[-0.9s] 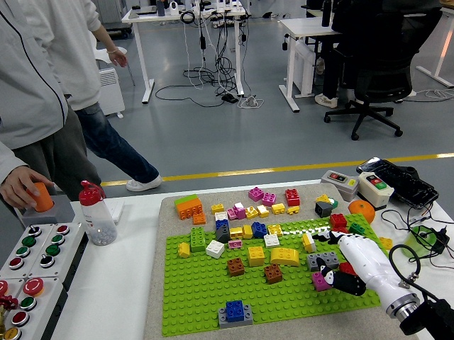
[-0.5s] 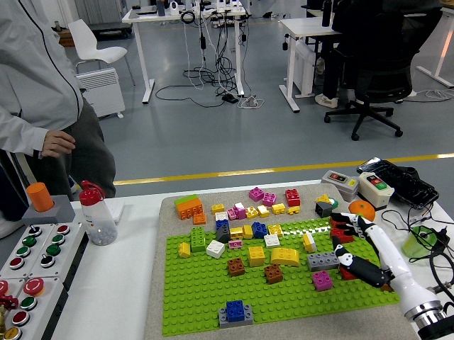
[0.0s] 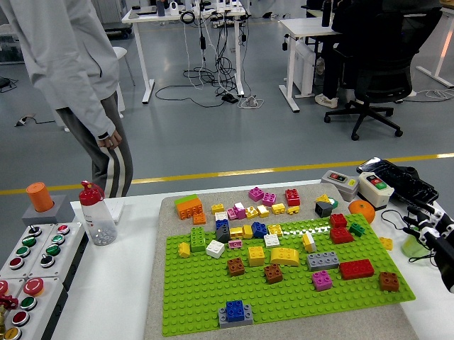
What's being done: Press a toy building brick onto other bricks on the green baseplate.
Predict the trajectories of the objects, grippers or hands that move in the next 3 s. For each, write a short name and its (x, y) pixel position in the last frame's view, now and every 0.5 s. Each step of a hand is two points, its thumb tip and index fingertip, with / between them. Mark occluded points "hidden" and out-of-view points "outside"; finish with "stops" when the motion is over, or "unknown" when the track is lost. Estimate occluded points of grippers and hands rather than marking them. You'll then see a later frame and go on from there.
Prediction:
white and black robot hand: (404, 229)/(407, 201) (416, 229)/(423, 217) stops
right hand of person in grey jacket: (121, 138)/(116, 146) (189, 86)/(184, 91) outside (177, 40)/(175, 45) (171, 36)/(168, 41) outside outside

